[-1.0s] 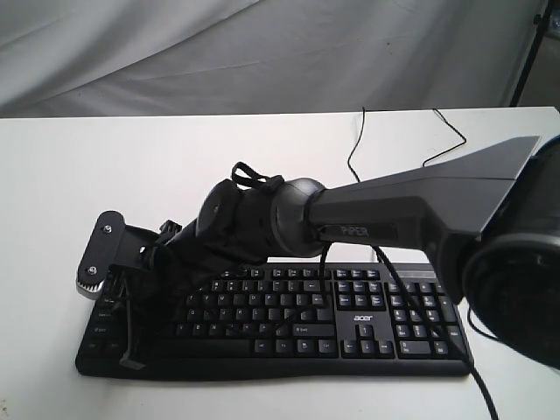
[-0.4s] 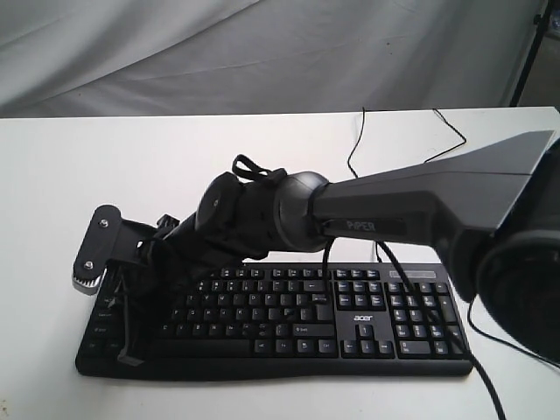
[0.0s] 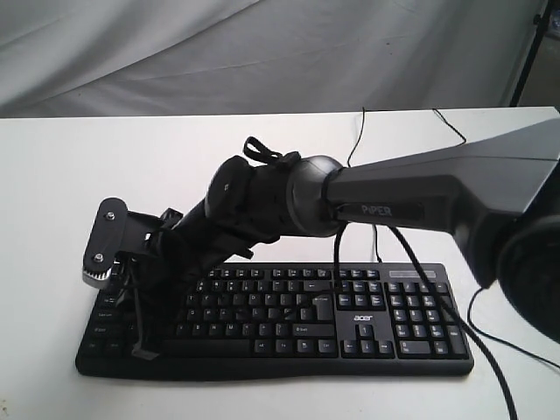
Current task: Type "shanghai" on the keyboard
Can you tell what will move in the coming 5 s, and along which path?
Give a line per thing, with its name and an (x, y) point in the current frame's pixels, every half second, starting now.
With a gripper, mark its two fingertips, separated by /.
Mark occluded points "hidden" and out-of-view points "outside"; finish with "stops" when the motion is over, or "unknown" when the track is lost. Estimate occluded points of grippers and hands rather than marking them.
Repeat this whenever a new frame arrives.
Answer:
robot's right gripper: (122, 310)/(122, 310) (164, 299)/(164, 299) (223, 286)/(223, 286) (222, 286)/(222, 286) (229, 294)/(229, 294) (229, 304)/(229, 304) (223, 289)/(223, 289) (197, 250)/(197, 250) (193, 190)/(193, 190) (197, 56)/(197, 56) outside

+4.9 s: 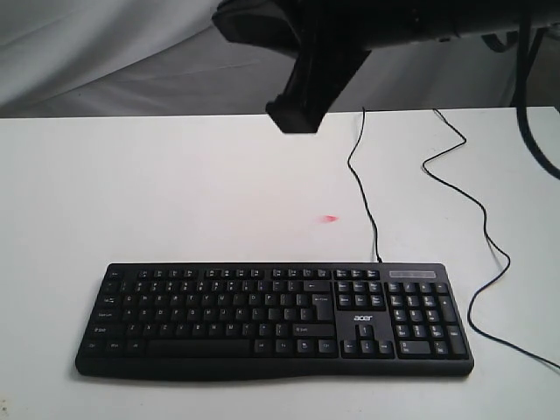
robot's right gripper: (225, 18)/(225, 18) outside outside outside outside outside outside outside outside outside outside

